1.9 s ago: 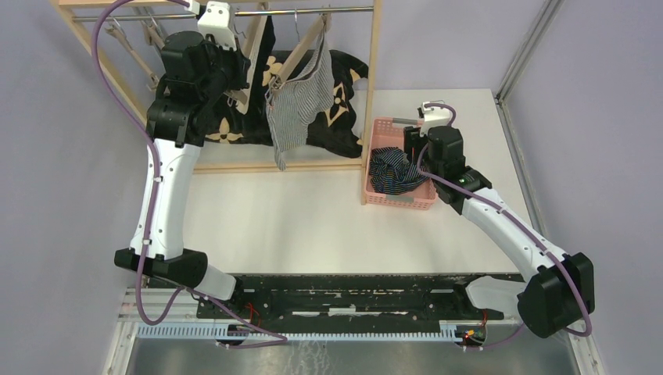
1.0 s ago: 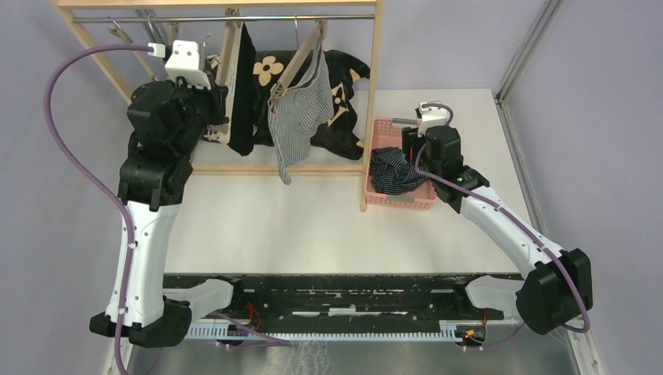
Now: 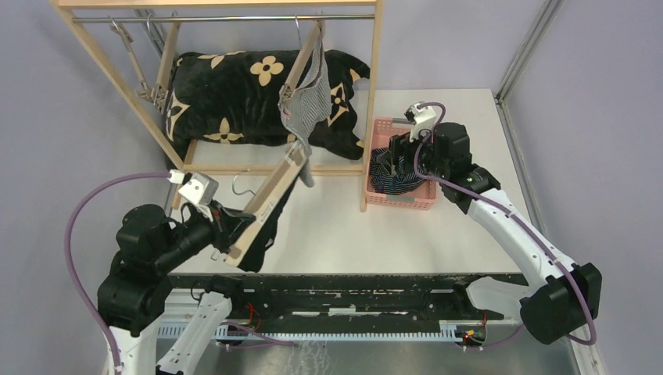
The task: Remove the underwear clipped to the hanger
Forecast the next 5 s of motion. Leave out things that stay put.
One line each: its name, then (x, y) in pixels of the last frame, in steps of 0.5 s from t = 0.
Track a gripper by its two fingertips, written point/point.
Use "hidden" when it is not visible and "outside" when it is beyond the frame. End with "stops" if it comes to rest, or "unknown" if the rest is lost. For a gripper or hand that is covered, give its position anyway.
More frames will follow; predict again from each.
black underwear with cream waistband: (267, 219) (305, 231) (321, 229) (318, 226) (316, 234) (300, 252) (300, 250) (295, 246) (306, 241) (300, 245) (293, 247)
wooden clip hanger: (265, 202) (293, 215) (306, 213) (308, 211) (307, 209) (306, 205) (303, 190) (299, 172) (296, 166) stops
robot's left gripper: (253, 214)/(254, 214) (280, 231)/(281, 232) (287, 224)/(287, 225) (288, 220)/(288, 221) (289, 222)/(289, 223) (289, 222)/(289, 223) (287, 209)/(287, 210) (288, 189)/(288, 190) (287, 183)/(287, 184) stops
robot's right gripper: (379, 157)/(398, 148) (369, 168)/(375, 142) (370, 173)/(364, 142) (348, 191)/(339, 163) (337, 188)/(330, 165) (333, 176)/(332, 173) (336, 182)/(336, 150) (321, 164)/(321, 136) (302, 162)/(299, 136) (286, 151)/(286, 150) (291, 158)/(292, 143)

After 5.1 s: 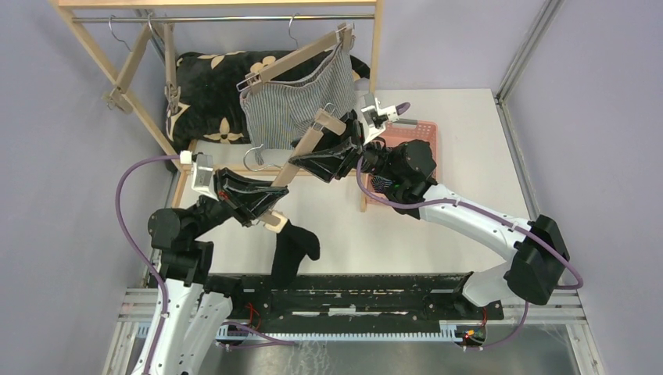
black underwear with cream waistband: (292, 248) (297, 240) (307, 234) (316, 234) (323, 245) stops
wooden clip hanger: (296, 164) (295, 167) (312, 163) (327, 160) (331, 155) (330, 155) (324, 155) (317, 153) (297, 125) (263, 92) (199, 123)
robot's left gripper: (286, 184)/(287, 185) (282, 171)/(291, 190) (280, 166)/(293, 188) (284, 176)/(293, 199) (291, 190)/(291, 191) (287, 175)/(291, 196) (289, 167)/(292, 183) (292, 169)/(295, 183) (294, 178)/(294, 179) (258, 127)/(259, 127) (202, 163)/(203, 163)
robot's right gripper: (291, 158)/(292, 143) (290, 154)/(290, 154) (313, 154)/(313, 153) (320, 151)/(320, 150) (324, 145)/(324, 144) (322, 147)/(322, 147) (313, 151)/(314, 150) (311, 146)/(311, 145) (307, 140)/(307, 139) (308, 154)/(323, 121) (332, 168)/(355, 143)

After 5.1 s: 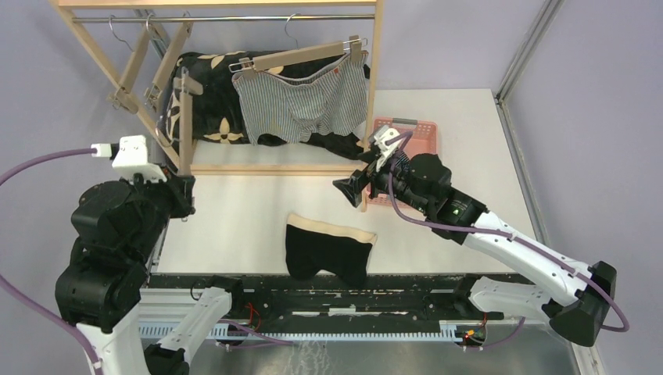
black underwear with cream waistband: (327, 249) (327, 249) (325, 248) (318, 248) (325, 240) (357, 212) (393, 176) (410, 170) (409, 173) stops
wooden clip hanger: (185, 129) (205, 129) (202, 103) (204, 84) (202, 69) (197, 64) (196, 63) (198, 66) (199, 67) (194, 64) (191, 63)
robot's left gripper: (191, 175)/(192, 175) (202, 159)/(203, 159) (197, 131)/(198, 131) (203, 109)/(203, 109) (199, 95)/(200, 95) (196, 87)/(197, 87) (197, 83)/(198, 83) (198, 88)/(199, 88) (199, 90)/(200, 90) (194, 79)/(195, 79) (194, 74)/(195, 74)
robot's right gripper: (334, 180)/(357, 156) (340, 239)/(358, 218) (331, 277)/(344, 254) (325, 252)/(326, 251) (338, 233)/(338, 233) (366, 190)/(366, 190) (412, 158)/(412, 158) (432, 150)/(432, 150) (420, 155)/(420, 155) (417, 162)/(417, 162) (415, 163)/(415, 163)

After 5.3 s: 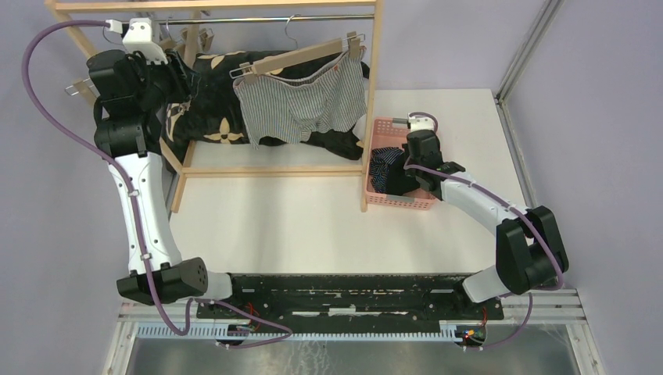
wooden clip hanger: (190, 62) (180, 75) (175, 78) (175, 75) (172, 77) (168, 80) (166, 81) (167, 79) (170, 77) (172, 77) (175, 79)
wooden clip hanger: (298, 56) (294, 61) (290, 63) (292, 62) (291, 63) (295, 60) (293, 58) (293, 56) (290, 55) (284, 54) (275, 66)
wooden clothes rack with metal rail: (237, 94) (230, 100) (228, 103) (228, 103) (228, 103) (228, 103) (228, 103) (228, 103) (228, 103) (229, 106) (230, 108)
robot's left gripper: (182, 74)/(199, 74) (146, 61)/(181, 61) (126, 61)/(169, 60) (178, 56)/(210, 63) (204, 51)/(229, 64) (248, 56)/(271, 65) (256, 62)/(273, 69) (273, 68)/(274, 69) (279, 70)/(281, 70) (274, 71)/(275, 71) (265, 88)/(267, 89)
robot's right gripper: (415, 161)/(415, 161) (405, 157)/(428, 156) (410, 145)/(435, 144) (409, 148)/(434, 147) (408, 148)/(433, 147) (409, 147)/(434, 146) (408, 147)/(432, 146) (408, 148)/(432, 146) (408, 149)/(431, 147) (407, 150)/(430, 148) (403, 152)/(426, 149)

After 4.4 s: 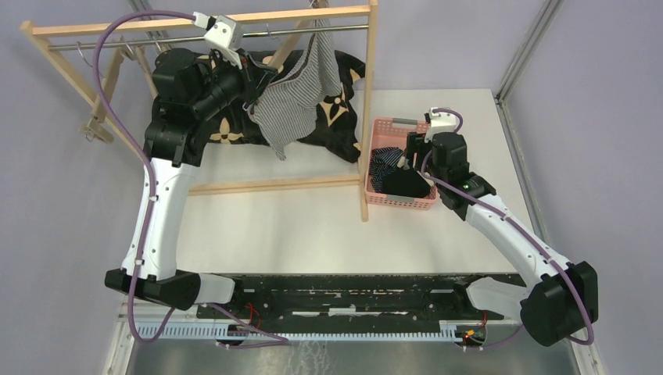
wooden clip hanger: (172, 77) (174, 79) (179, 84) (178, 90) (177, 95) (178, 95) (176, 95) (164, 91) (152, 88) (143, 91) (144, 90)
grey striped underwear: (294, 95) (294, 104) (285, 95) (282, 110) (281, 128) (281, 141) (284, 167) (303, 190) (298, 194) (306, 214) (311, 221)
wooden clip hanger: (285, 53) (277, 65) (265, 68) (258, 83) (257, 102) (262, 116) (271, 142) (282, 163) (291, 168) (300, 187) (306, 195)
wooden clothes rack with metal rail: (229, 106) (230, 108) (232, 110) (233, 116) (234, 119) (234, 119) (234, 119) (220, 111) stops
robot's left gripper: (274, 68)/(276, 69) (267, 87)/(268, 88) (257, 87)/(259, 88) (249, 96)/(250, 97) (247, 130)/(249, 131) (251, 140)/(253, 141) (260, 167)/(261, 168) (268, 183)/(270, 184) (276, 185)/(277, 186) (283, 202)/(284, 203) (289, 218)/(289, 219)
robot's right gripper: (407, 150)/(431, 148) (404, 151)/(427, 149) (401, 153)/(424, 151) (398, 155)/(421, 152) (384, 163)/(404, 158) (381, 180)/(400, 171) (367, 191)/(384, 180) (357, 163)/(364, 159) (365, 156)/(383, 145) (365, 181)/(380, 159) (352, 198)/(355, 172)

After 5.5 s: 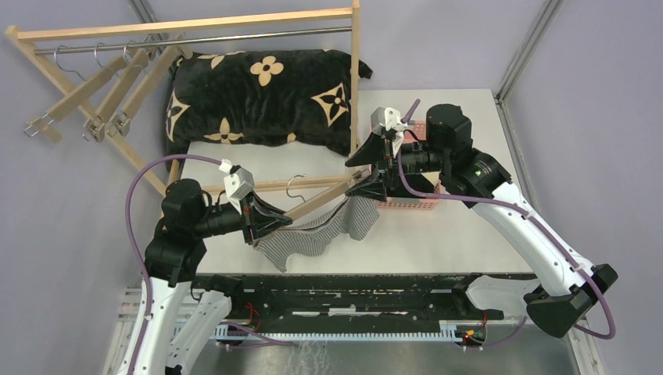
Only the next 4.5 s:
grey striped underwear: (316, 228) (311, 229) (296, 239) (297, 233) (312, 227) (335, 230) (351, 233) (349, 229) stops
wooden clip hanger: (312, 204) (314, 197) (312, 176) (315, 151) (331, 146) (351, 148) (358, 146) stops
robot's left gripper: (292, 217)/(292, 218) (292, 214)/(293, 215) (292, 199)/(292, 200) (296, 168)/(297, 169) (312, 166)/(312, 167) (338, 175)/(339, 176) (340, 172)/(340, 177) (318, 165)/(330, 190) (328, 177)/(336, 193) (333, 183)/(334, 185)
robot's right gripper: (346, 191)/(345, 164) (346, 179)/(346, 176) (348, 176)/(358, 150) (356, 168)/(373, 149) (347, 164)/(360, 142) (343, 151)/(351, 130) (344, 145)/(344, 144) stops

